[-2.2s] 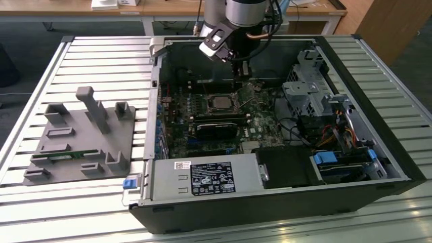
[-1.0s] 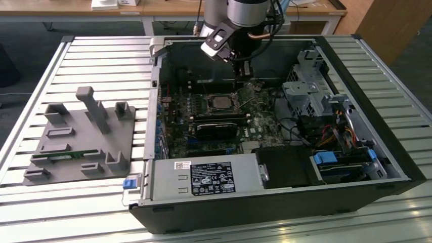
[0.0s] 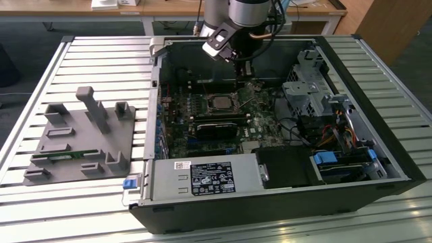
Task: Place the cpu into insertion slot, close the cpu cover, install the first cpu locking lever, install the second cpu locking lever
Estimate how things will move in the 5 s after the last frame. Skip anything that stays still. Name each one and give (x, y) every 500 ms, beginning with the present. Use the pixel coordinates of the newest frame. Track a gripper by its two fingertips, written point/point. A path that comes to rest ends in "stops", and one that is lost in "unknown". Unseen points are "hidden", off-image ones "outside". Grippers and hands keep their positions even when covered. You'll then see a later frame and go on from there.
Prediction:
gripper: (239, 92)/(239, 92) (240, 92)/(240, 92) (242, 92)/(242, 92) (245, 92)/(245, 92) (248, 92)/(247, 92) (251, 92)/(251, 92) (253, 92)/(253, 91) (255, 92)/(255, 91) (256, 91)/(256, 91) stops

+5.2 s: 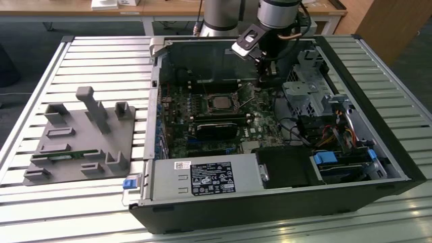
metal CPU locking lever: (246, 102) (246, 102) (246, 102) (245, 101) (244, 100) (242, 99) (241, 98) stops
gripper: (260, 91)/(259, 91) (260, 93)/(260, 92) (258, 94)/(258, 94) (255, 94)/(255, 94) (251, 95)/(251, 94) (249, 95)/(248, 94) (246, 95)/(246, 94) (243, 95)/(243, 95) (242, 95)/(242, 95) stops

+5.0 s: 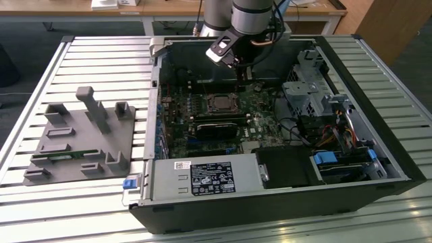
gripper: (240, 96)/(239, 95) (238, 97)/(238, 97) (235, 98)/(235, 98) (232, 98)/(232, 98) (230, 98)/(230, 98) (228, 99)/(228, 98) (225, 99)/(225, 98) stops

